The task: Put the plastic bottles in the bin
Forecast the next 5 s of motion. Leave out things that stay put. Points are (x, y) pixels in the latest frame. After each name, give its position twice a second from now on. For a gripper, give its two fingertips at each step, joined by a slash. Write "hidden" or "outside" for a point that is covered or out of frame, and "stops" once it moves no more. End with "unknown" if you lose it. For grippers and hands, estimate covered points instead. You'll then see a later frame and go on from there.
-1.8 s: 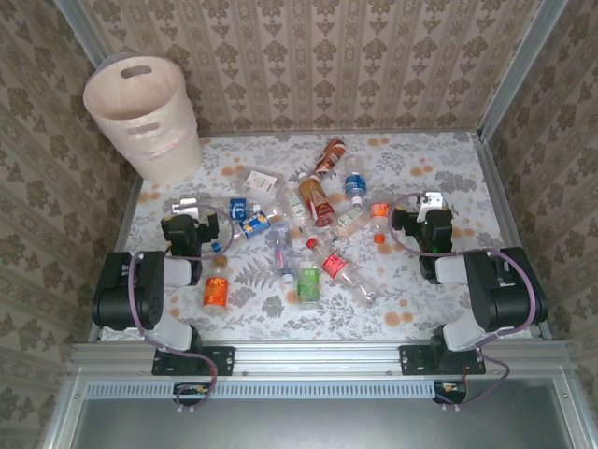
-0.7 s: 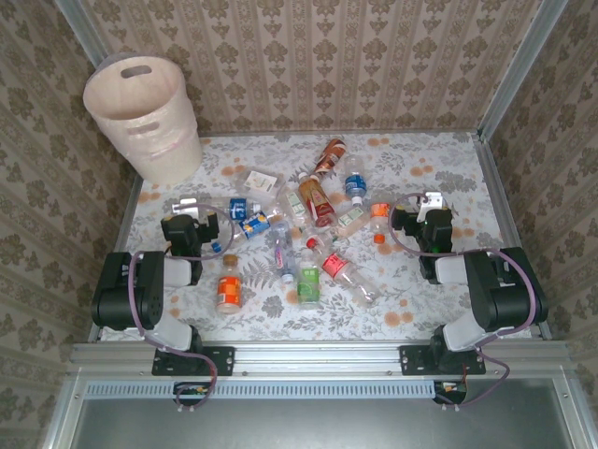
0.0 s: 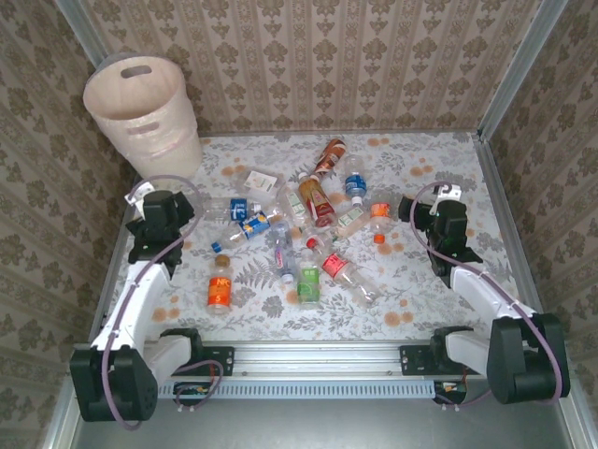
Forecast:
orange-label bottle with brown cap: (220, 286) (218, 286) (229, 285) (229, 285) (210, 239) (184, 136) (151, 75) (145, 60) (153, 77) (170, 85) (184, 86)
cream bin: (143, 119) (143, 119) (143, 119) (143, 119) (143, 119) (143, 119) (143, 119) (143, 119) (147, 119) (157, 123) (163, 126)
robot's left gripper: (142, 218)/(174, 199) (189, 275)/(221, 259) (212, 293)/(241, 286) (216, 290)/(235, 285) (198, 239)/(217, 232) (183, 144)/(201, 135) (146, 68)/(164, 60) (150, 74)/(167, 70) (157, 90)/(172, 85) (166, 104)/(180, 96) (179, 93)/(197, 82)
robot's right gripper: (409, 198)/(442, 205) (410, 205)/(441, 215) (411, 203)/(442, 214) (403, 199)/(434, 208) (384, 191)/(415, 196) (370, 183)/(398, 188) (369, 184)/(396, 189) (372, 189)/(400, 195) (372, 190)/(401, 197) stops

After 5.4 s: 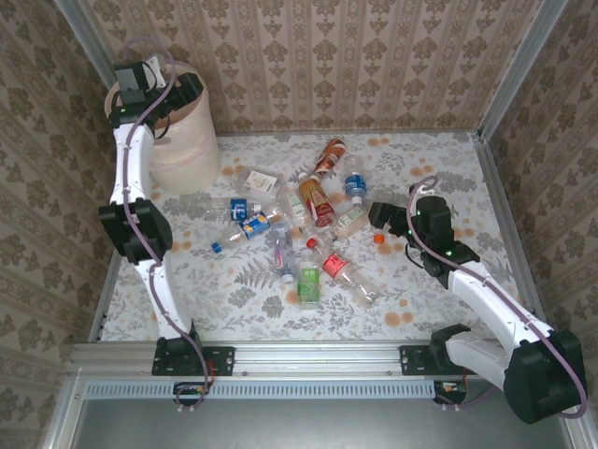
clear bottle with orange cap: (379, 214) (379, 214) (379, 214) (379, 214) (379, 214) (377, 205) (350, 196) (323, 191) (312, 189) (306, 187) (287, 172)
robot's left gripper: (179, 95)/(199, 84) (169, 85)/(196, 73) (197, 127)/(218, 111) (206, 137)/(226, 121) (209, 145)/(228, 129) (235, 156)/(256, 142) (278, 166)/(299, 160) (313, 179)/(325, 176) (320, 182)/(328, 180) (311, 177)/(319, 175) (288, 167)/(300, 164)
robot's right gripper: (375, 206)/(404, 212) (354, 247)/(385, 247) (372, 226)/(400, 234) (372, 224)/(394, 230) (372, 220)/(390, 223) (375, 217)/(392, 219) (339, 197)/(353, 198) (311, 202)/(322, 201) (303, 201)/(314, 199) (303, 207)/(325, 197) (332, 189)/(364, 185)

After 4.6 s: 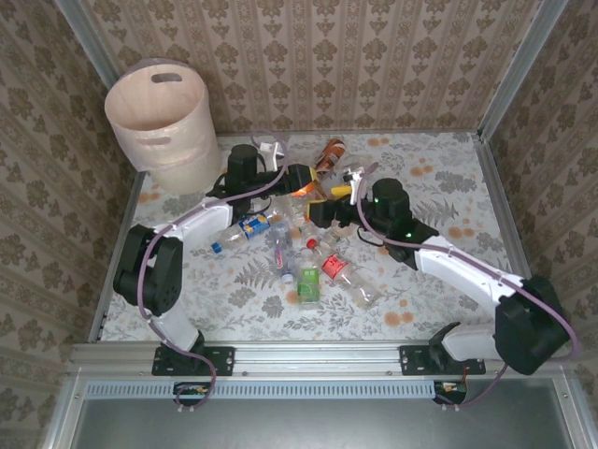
clear bottle with orange cap: (301, 185) (283, 169) (247, 130) (204, 85) (156, 82) hidden hidden hidden hidden hidden hidden
robot's left gripper: (307, 177)/(315, 174) (282, 158)/(295, 156) (240, 116)/(257, 115) (182, 60)/(205, 59) (137, 73)/(157, 69) (152, 97)/(169, 94) (160, 100)/(182, 95) (160, 93)/(185, 85) (159, 76)/(186, 64) (164, 96)/(190, 82) (190, 135)/(215, 121)
robot's right gripper: (308, 203)/(331, 191) (335, 190)/(367, 186) (336, 193)/(368, 193) (336, 193)/(368, 193) (342, 192)/(375, 193) (347, 194)/(381, 196) (352, 195)/(385, 198) (355, 207)/(387, 213) (346, 211)/(376, 220) (325, 217)/(354, 228) (324, 227)/(352, 237)

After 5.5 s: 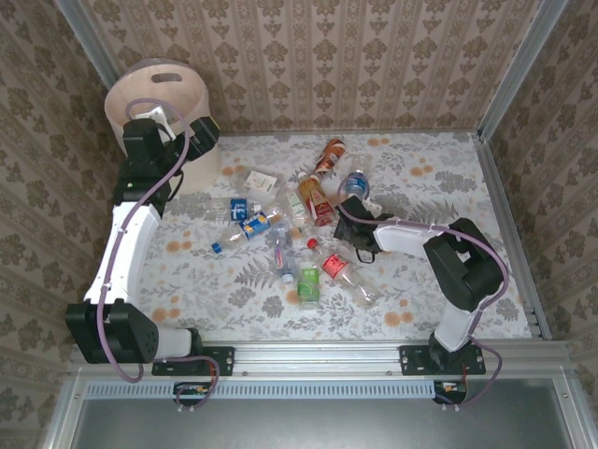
clear bottle with pale label and green cap: (349, 224) (356, 224) (363, 224) (363, 217) (354, 205) (341, 196) (334, 192) (326, 189) (307, 185) (277, 169) (237, 140)
robot's left gripper: (185, 139)/(211, 124) (184, 139)/(211, 124) (186, 143)/(213, 128) (214, 145)/(240, 134) (265, 155)/(287, 149) (316, 178)/(335, 178) (325, 179)/(340, 179) (323, 178)/(335, 177) (303, 172)/(317, 170) (272, 161)/(289, 160) (226, 120)/(248, 122)
robot's right gripper: (345, 230)/(369, 239) (353, 227)/(380, 235) (355, 221)/(374, 226) (356, 216)/(374, 217) (343, 203)/(359, 200) (328, 198)/(342, 192) (316, 192)/(330, 185) (309, 198)/(333, 185) (321, 194)/(350, 182) (334, 189)/(367, 183) (339, 187)/(372, 183)

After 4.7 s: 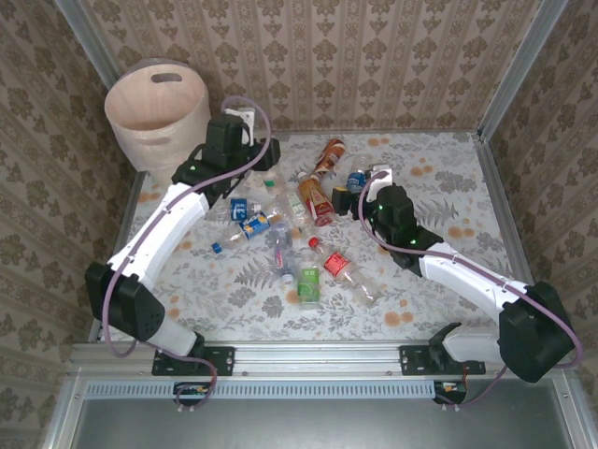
clear bottle with pale label and green cap: (263, 160) (220, 127) (163, 92) (148, 98) hidden hidden hidden hidden hidden hidden hidden
robot's left gripper: (255, 146)/(274, 146) (201, 98)/(225, 100) (138, 63)/(164, 62) (131, 89)/(154, 87) (130, 96)/(163, 88) (137, 85)/(174, 75) (166, 95)/(201, 87) (175, 117)/(206, 105) (165, 127)/(195, 113) (161, 132)/(190, 117) (176, 132)/(203, 119)
robot's right gripper: (338, 188)/(371, 183) (340, 187)/(373, 184) (342, 188)/(375, 185) (341, 194)/(374, 191) (340, 197)/(373, 194) (343, 203)/(376, 201) (354, 204)/(386, 209) (353, 200)/(383, 207) (345, 182)/(372, 190) (346, 184)/(368, 189) (356, 194)/(375, 196)

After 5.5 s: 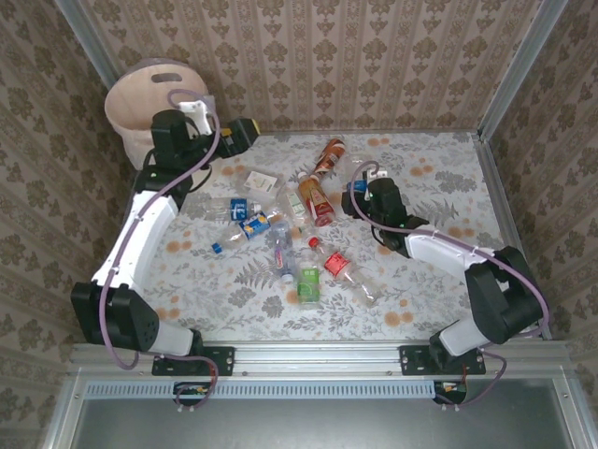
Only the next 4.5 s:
blue-label bottle with white cap: (357, 182) (332, 182) (319, 181) (311, 182) (297, 182) (277, 175) (240, 142) (206, 109) (156, 90) (128, 91)
robot's left gripper: (232, 132)/(256, 125) (287, 153)/(305, 150) (311, 172)/(330, 168) (317, 169)/(328, 167) (303, 167)/(315, 163) (274, 159)/(290, 156) (232, 126)/(251, 123) (192, 84)/(215, 83) (127, 59)/(152, 56) (107, 75)/(128, 70)
robot's right gripper: (348, 194)/(366, 194) (323, 197)/(340, 192) (309, 194)/(324, 187) (304, 198)/(322, 190) (309, 195)/(337, 182) (341, 194)/(375, 193) (349, 195)/(383, 197) (359, 193)/(393, 197) (370, 190)/(403, 198) (370, 191)/(403, 200)

